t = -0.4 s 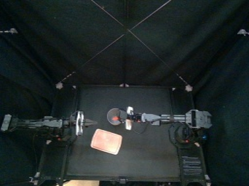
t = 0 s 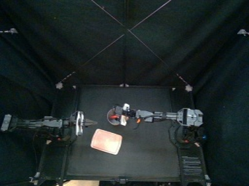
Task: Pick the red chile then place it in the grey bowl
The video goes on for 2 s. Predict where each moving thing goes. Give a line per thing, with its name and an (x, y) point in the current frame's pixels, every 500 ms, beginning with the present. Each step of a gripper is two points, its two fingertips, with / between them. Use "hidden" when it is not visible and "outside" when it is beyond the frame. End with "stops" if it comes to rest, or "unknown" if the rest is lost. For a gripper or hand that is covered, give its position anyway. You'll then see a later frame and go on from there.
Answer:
right gripper: (114, 115)/(113, 119) (125, 108)/(124, 118) (148, 116)/(149, 127) (153, 119)/(154, 130) (153, 120)/(154, 130)

